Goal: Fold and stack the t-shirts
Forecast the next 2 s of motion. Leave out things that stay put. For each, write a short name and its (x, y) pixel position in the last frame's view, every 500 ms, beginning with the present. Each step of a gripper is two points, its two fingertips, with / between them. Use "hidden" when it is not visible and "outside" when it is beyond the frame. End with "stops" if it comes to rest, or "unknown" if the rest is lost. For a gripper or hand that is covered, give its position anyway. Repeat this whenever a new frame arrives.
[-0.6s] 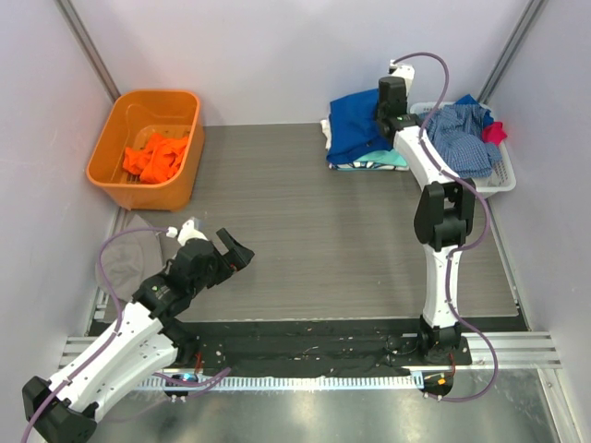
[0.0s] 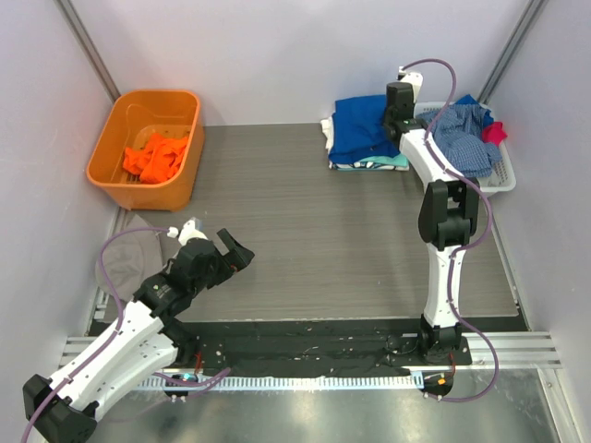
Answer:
robot's left gripper: (227, 268)/(251, 252) (226, 269)/(251, 254) (222, 270)/(249, 255) (214, 255)/(244, 245) (206, 255)/(238, 246)
robot's right gripper: (396, 117)/(396, 117) (392, 113)/(417, 120) (396, 100)/(426, 109) (371, 177)/(404, 183) (369, 237)/(402, 242)

